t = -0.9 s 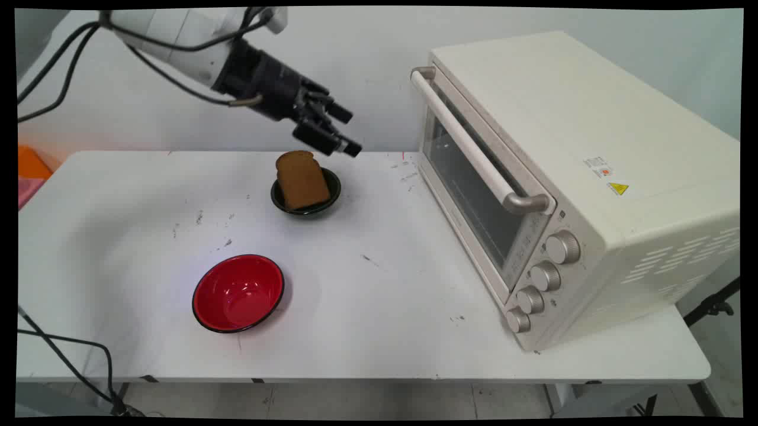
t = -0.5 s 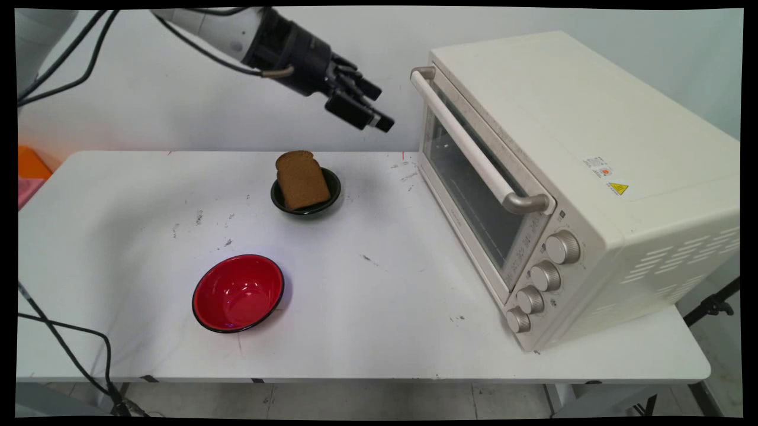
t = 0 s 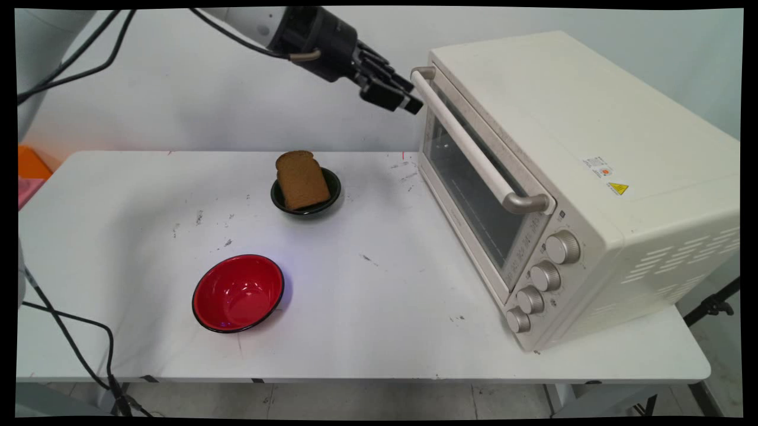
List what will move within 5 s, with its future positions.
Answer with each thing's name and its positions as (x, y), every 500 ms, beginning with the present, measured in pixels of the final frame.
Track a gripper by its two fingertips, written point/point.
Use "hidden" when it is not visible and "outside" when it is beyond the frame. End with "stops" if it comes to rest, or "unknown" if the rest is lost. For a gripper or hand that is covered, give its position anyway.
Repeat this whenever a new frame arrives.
toaster oven glass door with handle: (475, 178) (475, 178) (475, 178) (475, 178) (472, 180) (461, 183) (449, 189) (436, 197) (423, 205) (414, 213) (409, 219)
black robot gripper: (419, 108)/(411, 88) (444, 98)/(433, 83) (464, 103)/(454, 90) (472, 115)/(464, 104) (465, 124)/(457, 112) (447, 137)/(439, 126) (424, 152)/(418, 141) (402, 170)/(396, 160) (384, 190)/(378, 180) (371, 206)/(366, 197) (362, 217)/(358, 208)

